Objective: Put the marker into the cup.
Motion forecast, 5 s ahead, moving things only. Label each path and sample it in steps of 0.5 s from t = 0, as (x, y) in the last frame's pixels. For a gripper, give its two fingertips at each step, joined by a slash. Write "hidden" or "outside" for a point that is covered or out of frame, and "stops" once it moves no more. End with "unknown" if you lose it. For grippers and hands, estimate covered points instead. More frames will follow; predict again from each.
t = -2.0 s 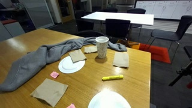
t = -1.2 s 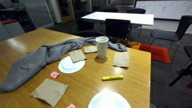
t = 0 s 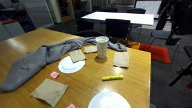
yellow marker: (112, 78) (112, 78) (112, 78) (112, 78) (112, 78) (112, 78) (112, 78) (113, 78) (113, 78) (113, 77) (110, 70)
gripper: (158, 30)/(168, 44) (134, 40)/(140, 53) (125, 50)/(132, 63) (124, 50)/(131, 63) (122, 55)/(128, 68) (116, 61)/(122, 73) (111, 66)/(117, 78) (110, 70)/(115, 82) (110, 74)/(112, 82) (110, 77)/(111, 80) (107, 70)/(107, 73)

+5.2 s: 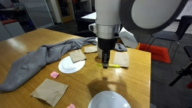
yellow marker: (108, 66) (103, 49) (100, 35) (99, 31) (101, 27) (103, 22) (103, 20) (107, 15) (112, 12) hidden hidden
gripper: (105, 65)/(105, 68) (100, 49)/(100, 51) (96, 33)/(95, 35) (96, 32)/(95, 34) (98, 28)/(97, 30) (101, 21)/(99, 23) (101, 18)/(99, 20) (106, 12)/(103, 13) (114, 6)/(110, 8) (113, 8)/(110, 9) (109, 10)/(106, 10)

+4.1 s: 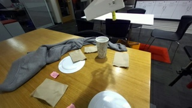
gripper: (114, 6)/(111, 8) (112, 8)/(108, 9) (108, 9)/(105, 10) (106, 11)/(103, 11) (104, 19)/(101, 19) (106, 26)/(103, 26) (107, 30)/(105, 30) (107, 33)/(105, 33) (109, 34)/(102, 34) (111, 30)/(99, 30) (112, 15)/(98, 16)

